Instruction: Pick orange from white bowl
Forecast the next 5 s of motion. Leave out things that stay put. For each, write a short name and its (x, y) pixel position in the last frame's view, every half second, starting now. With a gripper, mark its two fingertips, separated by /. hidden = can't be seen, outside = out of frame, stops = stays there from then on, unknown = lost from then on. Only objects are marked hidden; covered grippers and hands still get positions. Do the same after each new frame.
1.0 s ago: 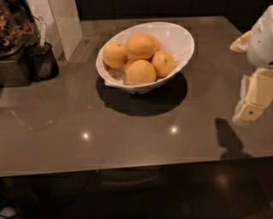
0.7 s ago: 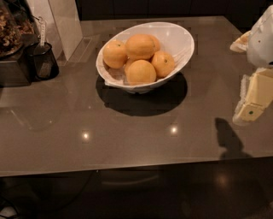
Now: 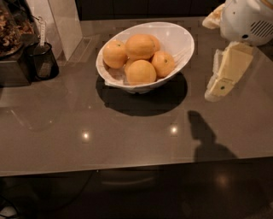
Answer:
robot gripper: (211, 98)/(205, 24) (197, 85)/(195, 15) (184, 72)/(186, 6) (172, 62)/(176, 0) (163, 58)/(166, 2) (154, 54)/(156, 3) (150, 52)/(152, 3) (151, 52)/(156, 12) (149, 48)/(151, 22) (146, 49)/(148, 24) (142, 50)/(145, 25)

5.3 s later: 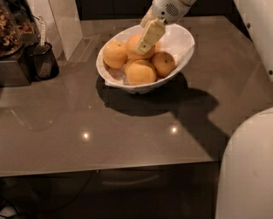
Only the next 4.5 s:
orange: (140, 47) (140, 47) (140, 47) (140, 47) (140, 47) (142, 46) (150, 39) (163, 33) (180, 45) (192, 59)
robot gripper: (140, 51)/(142, 26) (139, 54)/(142, 30) (139, 57)/(141, 35) (139, 57)/(142, 35) (139, 57)/(142, 35) (140, 57)/(144, 35) (149, 50)/(153, 28) (161, 46)/(168, 20) (176, 58)/(183, 32) (187, 71)/(194, 46)

